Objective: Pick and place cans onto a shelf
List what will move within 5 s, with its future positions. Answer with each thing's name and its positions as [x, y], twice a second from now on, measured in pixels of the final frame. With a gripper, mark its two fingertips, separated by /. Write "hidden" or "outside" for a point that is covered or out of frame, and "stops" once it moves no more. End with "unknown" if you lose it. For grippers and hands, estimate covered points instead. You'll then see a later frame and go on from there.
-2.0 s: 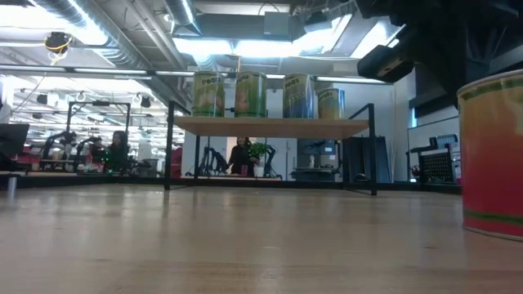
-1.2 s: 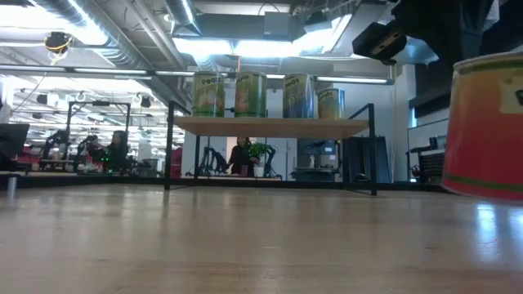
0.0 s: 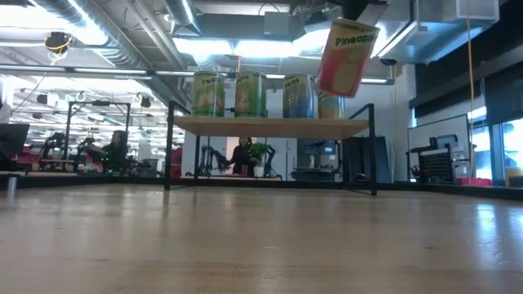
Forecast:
red and yellow pineapple can: [346, 58] [345, 61] [346, 78] [350, 91] [349, 93] [347, 95] [346, 96] [346, 96] [344, 96] stops
robot's left gripper: outside outside outside outside outside outside outside [243, 0]/outside outside outside outside
robot's right gripper: [347, 27]/[347, 28] [349, 36]/[349, 36] [347, 53]/[347, 53] [347, 74]/[347, 74] [345, 78]/[345, 78] [340, 78]/[339, 79] [349, 55]/[349, 55] [359, 71]/[359, 71] [355, 82]/[354, 82] [354, 80]/[354, 80] [357, 24]/[356, 24]

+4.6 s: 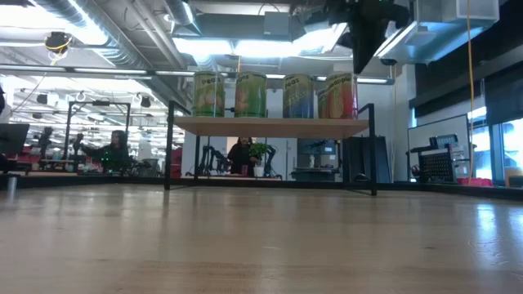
robot's left gripper: outside outside outside outside outside outside [120, 11]/[120, 11] [133, 36]/[133, 36] [134, 37]/[134, 37] [139, 44]/[139, 44] [135, 61]/[135, 61]
robot's right gripper: [356, 74]/[356, 74] [357, 9]/[357, 9] outside outside outside [387, 31]/[387, 32] [399, 43]/[399, 43] [398, 59]/[397, 59] [401, 79]/[400, 79] [401, 96]/[401, 96] [396, 100]/[395, 101]

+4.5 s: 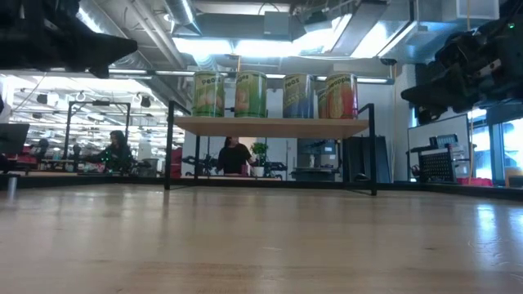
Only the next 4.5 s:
robot's left gripper: [139, 44]/[139, 44] [135, 61]/[135, 61] [126, 66]/[126, 66] stops

